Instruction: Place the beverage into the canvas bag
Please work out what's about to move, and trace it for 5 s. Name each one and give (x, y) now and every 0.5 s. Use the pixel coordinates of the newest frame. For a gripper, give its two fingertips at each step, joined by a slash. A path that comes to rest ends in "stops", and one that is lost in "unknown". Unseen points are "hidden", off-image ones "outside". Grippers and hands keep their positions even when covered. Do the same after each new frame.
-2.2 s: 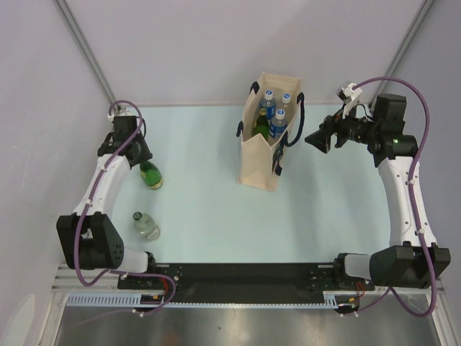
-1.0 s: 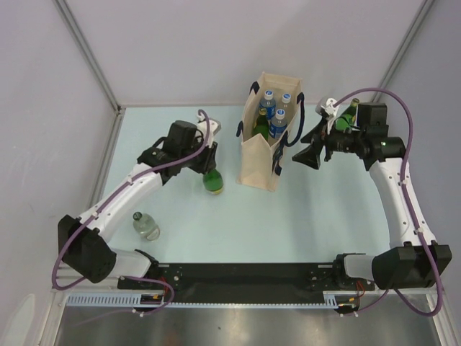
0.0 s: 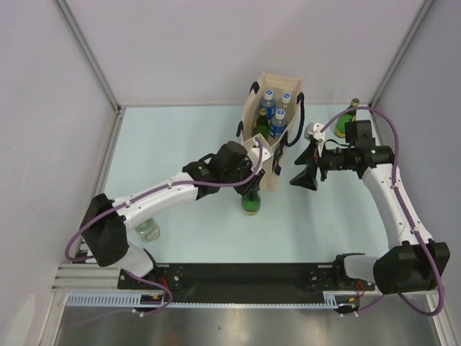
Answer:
green glass bottle: (251, 199) (251, 199) (251, 199) (251, 199) (251, 199) (252, 195) (240, 144) (266, 100) (263, 116) (260, 128) (259, 135)
robot's left gripper: (254, 183)/(259, 189) (244, 159)/(260, 176) (196, 160)/(221, 169) (181, 168)/(207, 173) (180, 168)/(207, 173) (180, 168)/(206, 173) (180, 169)/(206, 173) (178, 169)/(204, 174) (178, 171)/(204, 175) stops
robot's right gripper: (290, 182)/(294, 163) (285, 194)/(285, 172) (262, 201)/(258, 179) (250, 197)/(248, 176) (248, 193)/(247, 183) (248, 189)/(248, 182) (236, 127)/(238, 119) (263, 76)/(268, 70) (260, 96)/(265, 91) (253, 120)/(257, 116) (252, 128)/(255, 123)

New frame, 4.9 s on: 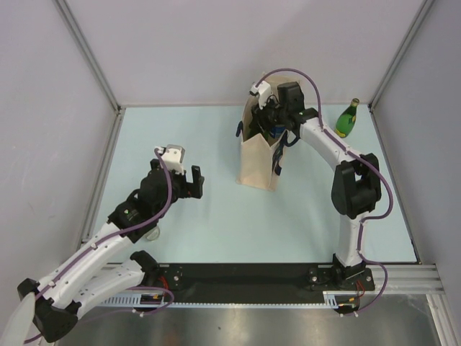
green glass bottle: (346, 120) (346, 120) (346, 120) (346, 120) (346, 120) (346, 120) (346, 120) (345, 120) (345, 121) (340, 123) (326, 101)
robot's left gripper: (176, 173)/(202, 177) (175, 173)/(202, 177) (176, 173)/(202, 177) (178, 167)/(204, 171) (181, 167)/(207, 171) (183, 167)/(208, 170) (186, 169)/(211, 172) (186, 168)/(211, 171) (186, 168)/(211, 170) stops
robot's right gripper: (251, 125)/(255, 121) (252, 129)/(258, 122) (249, 118)/(257, 107) (291, 90)/(302, 80) (353, 103)/(368, 102) (353, 107)/(367, 108) (345, 105)/(357, 105) (346, 104)/(356, 104) (347, 103)/(354, 102) (344, 106)/(350, 105) (324, 75)/(331, 71)

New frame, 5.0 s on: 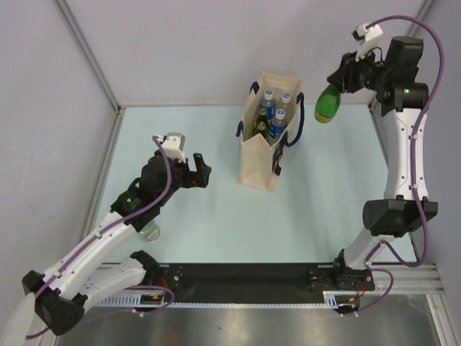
green glass bottle: (329, 102) (294, 98) (276, 113) (275, 127) (273, 134) (272, 139) (272, 144) stops
robot's left gripper: (184, 165)/(209, 168) (182, 165)/(207, 167) (180, 166)/(206, 168) (180, 166)/(206, 169) (180, 166)/(205, 168) (179, 168)/(204, 170) (178, 168)/(204, 170) (177, 168)/(202, 170) (171, 169)/(196, 165) (149, 191)/(174, 180) (132, 213)/(154, 196)
robot's right gripper: (329, 78)/(336, 74) (290, 71)/(297, 65) (270, 88)/(275, 83) (271, 120)/(275, 115) (269, 131)/(274, 126) (267, 135)/(271, 130) (267, 139)/(271, 134) (266, 143)/(273, 131) (267, 124)/(278, 109) (270, 137)/(278, 118) (267, 150)/(272, 133)

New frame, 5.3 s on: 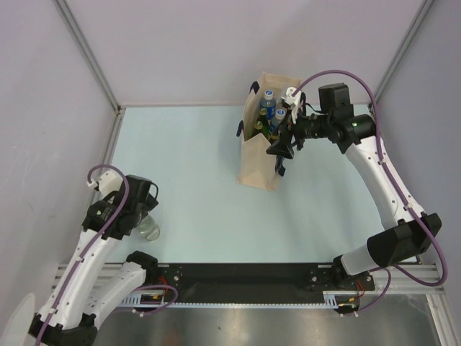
clear glass bottle: (146, 226) (147, 226) (150, 223) (168, 206) (199, 172) (220, 141) (235, 122) (248, 114) (259, 114) (264, 116) (266, 119)
robot's left gripper: (128, 219)/(147, 202) (133, 219)/(143, 210) (136, 216)/(142, 211) (157, 195)/(164, 193) (193, 158)/(200, 159) (216, 120)/(223, 122) (232, 97)/(239, 100) (243, 88)/(251, 90) (260, 88)/(267, 90) (265, 96)/(271, 98) (270, 99)/(276, 102)
robot's right gripper: (267, 151)/(272, 134) (267, 152)/(273, 136) (267, 152)/(273, 135) (270, 149)/(277, 133) (278, 144)/(286, 128) (268, 151)/(275, 132) (266, 151)/(268, 144) (265, 153)/(265, 150) (265, 156)/(265, 153) stops

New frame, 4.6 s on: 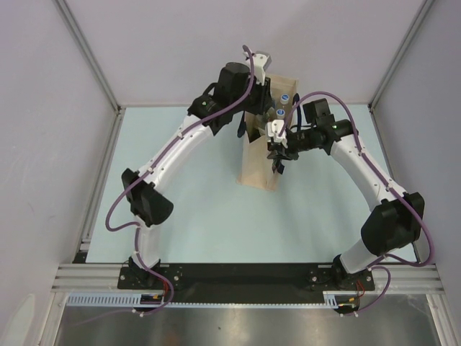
clear glass bottle: (265, 118) (266, 119) (265, 121) (262, 123) (255, 125) (249, 130) (250, 133) hidden hidden hidden hidden
robot's left gripper: (267, 101)/(274, 103) (269, 99)/(276, 102) (267, 103)/(274, 106) (264, 105)/(271, 108) (256, 105)/(262, 109) (251, 118)/(257, 122) (254, 126)/(260, 130) (256, 134)/(261, 138) (256, 138)/(261, 142) (257, 140)/(262, 144) (253, 143)/(264, 150)

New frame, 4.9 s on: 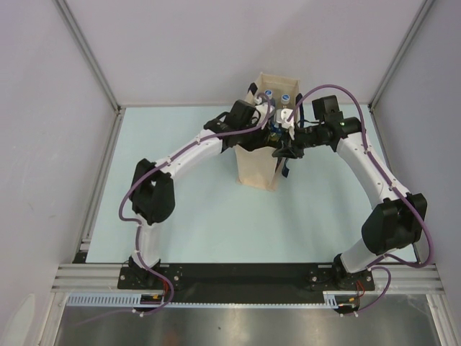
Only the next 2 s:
robot's left gripper: (254, 144)/(264, 151) (245, 115)/(264, 125) (211, 98)/(238, 109) (162, 121)/(192, 124) (156, 130)/(186, 132)
robot's right gripper: (272, 154)/(272, 151) (272, 153)/(272, 150) (284, 136)/(293, 114) (346, 105)/(375, 103) (375, 114)/(407, 122)

